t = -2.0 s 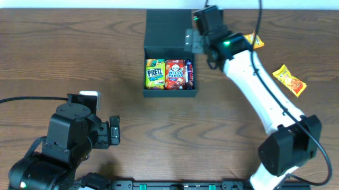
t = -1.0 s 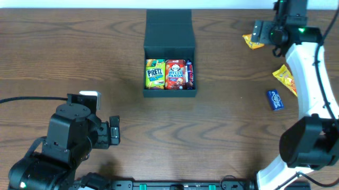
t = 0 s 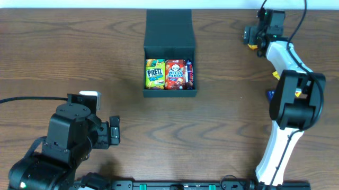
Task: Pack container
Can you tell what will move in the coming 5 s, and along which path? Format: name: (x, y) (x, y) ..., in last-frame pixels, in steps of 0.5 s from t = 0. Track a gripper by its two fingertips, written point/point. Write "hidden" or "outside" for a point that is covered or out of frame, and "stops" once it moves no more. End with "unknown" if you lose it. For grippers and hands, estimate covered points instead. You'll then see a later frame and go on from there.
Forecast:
small yellow snack packet: (253, 41) hidden (255, 39) (254, 37) (246, 33) (211, 25) (166, 46) (155, 54) (154, 56) (154, 57) (155, 59)
right gripper: (244, 41)/(266, 43) (242, 47)/(264, 49) (249, 45)/(257, 46) (250, 45)/(255, 46) (243, 41)/(248, 42) (211, 32)/(216, 31) (169, 51)/(173, 48) (158, 59)/(162, 56) (157, 59)/(162, 55) (159, 58)/(165, 53) (161, 56)/(168, 50)

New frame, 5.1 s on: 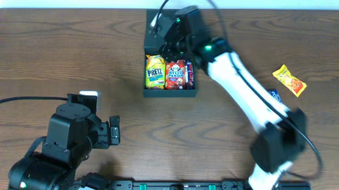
long yellow-orange snack packet: (290, 81) (290, 81) (290, 81) (290, 81) (290, 81) (289, 81) (286, 81) (277, 76) (268, 70) (237, 53) (167, 56)
right gripper: (161, 56)/(168, 50) (203, 56)/(215, 45) (263, 63)/(281, 55) (279, 81)/(297, 73) (281, 82)/(298, 74) (279, 87)/(296, 79) (280, 85)/(291, 81) (273, 79)/(283, 76) (265, 72)/(274, 70) (235, 56)/(243, 54) (166, 63)/(174, 61)

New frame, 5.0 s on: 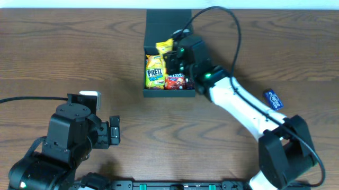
long yellow-orange snack packet: (167, 56) (156, 64) (156, 70) (154, 74) stops
right gripper: (166, 63)/(174, 61) (153, 71)/(161, 70) (152, 75)/(160, 75) (150, 78)/(160, 78) (147, 77)/(163, 77) (156, 67)/(175, 66) (199, 61)/(220, 59) (235, 74)/(255, 70) (265, 87)/(283, 81) (264, 100)/(281, 93) (264, 102)/(280, 94)

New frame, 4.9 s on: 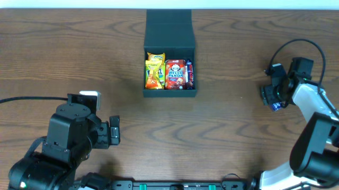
blue Eclipse gum pack: (273, 100) (273, 100) (273, 100) (273, 102) (272, 101) (252, 83) (210, 68) (188, 68) (186, 74) (189, 77) (189, 75)
right gripper: (264, 102)/(280, 94) (264, 101)/(279, 94) (263, 101)/(278, 95) (265, 101)/(277, 96) (264, 98)/(277, 96) (245, 79)/(258, 78) (205, 64)/(217, 62) (182, 64)/(194, 62) (178, 67)/(192, 66) (177, 67)/(195, 66) (176, 59)/(193, 58)

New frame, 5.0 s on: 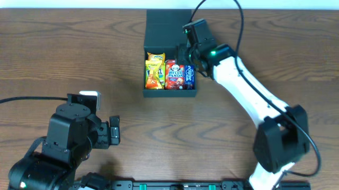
left gripper: (113, 132)/(81, 132) (112, 131)/(79, 131) (116, 120)/(83, 120) (126, 92)/(94, 94) (123, 45)/(99, 50) (123, 17)/(106, 15) (127, 15)/(114, 11) (135, 32)/(132, 30) (142, 41)/(141, 40) (144, 38)/(143, 36) (143, 31)/(142, 25)
right gripper: (176, 59)/(193, 58) (209, 43)/(215, 44) (217, 39)/(219, 40) (220, 30)/(221, 29) (225, 30)/(226, 28) (215, 33)/(215, 32) (207, 36)/(208, 35) (202, 44)/(203, 43) (197, 44)/(198, 42) (193, 38)/(194, 34) (195, 35)/(196, 27)

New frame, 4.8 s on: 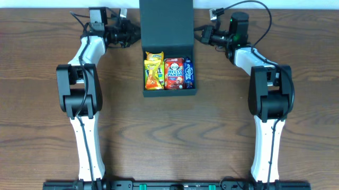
dark green box with hinged lid: (168, 48) (169, 47) (169, 47) (169, 52) (169, 60) (169, 69) (169, 72) stops
left gripper: (143, 33)/(142, 30) (143, 26)/(141, 18) (142, 28)/(140, 18) (140, 29)/(139, 21) (139, 30)/(137, 24) (137, 31)/(136, 28) (142, 15)/(140, 13) (140, 17)/(139, 15) (133, 41)/(133, 39) (125, 77)/(125, 75) (129, 116)/(129, 114)
right gripper: (193, 36)/(193, 29) (198, 34)/(200, 24) (198, 35)/(201, 24) (198, 32)/(201, 23) (199, 26)/(200, 20) (199, 20)/(200, 17) (200, 17)/(200, 15) (215, 3)/(217, 3) (222, 24)/(224, 22) (228, 61)/(229, 59) (229, 104)/(229, 102)

